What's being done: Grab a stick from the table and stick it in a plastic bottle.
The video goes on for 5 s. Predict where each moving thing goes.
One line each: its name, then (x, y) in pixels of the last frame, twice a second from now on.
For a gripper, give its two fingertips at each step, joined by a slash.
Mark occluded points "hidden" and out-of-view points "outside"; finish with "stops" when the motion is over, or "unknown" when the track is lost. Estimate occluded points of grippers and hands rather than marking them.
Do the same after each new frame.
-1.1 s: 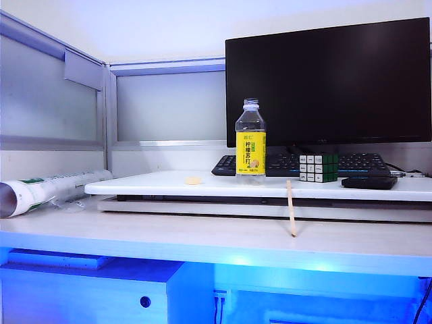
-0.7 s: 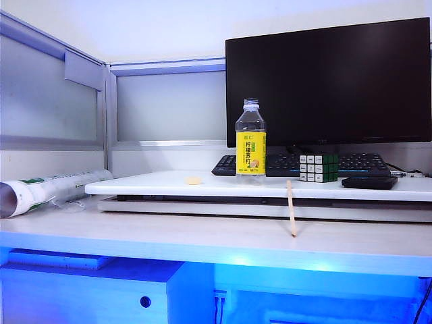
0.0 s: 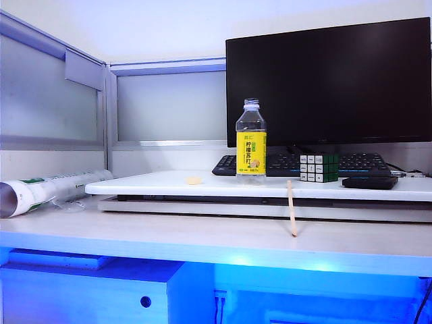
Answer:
wooden stick: (292, 209) (292, 209) (292, 209) (292, 209) (292, 209) (288, 166) (282, 119) (273, 71) (264, 63) (256, 66) (253, 88)
robot's right gripper: outside (373, 10)/(411, 46) (293, 132)/(327, 169) (271, 178)/(303, 210) (279, 201)/(292, 212) (280, 174)/(281, 174) (278, 121)/(278, 121) (267, 67)/(267, 67) (261, 60)/(261, 61) (251, 60)/(252, 60) (249, 71)/(249, 71)

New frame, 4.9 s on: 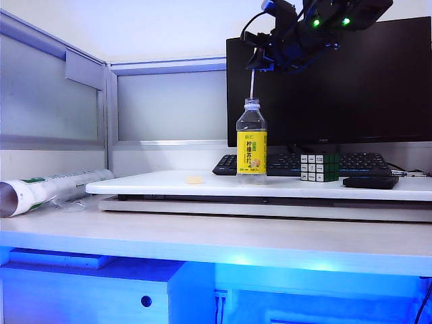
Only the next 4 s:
wooden stick: (253, 72) (252, 124) (251, 151) stops
robot's right gripper: (249, 66)/(249, 66) (241, 70)/(253, 74) (244, 68)/(251, 71) (270, 9)/(270, 9) outside outside outside outside outside

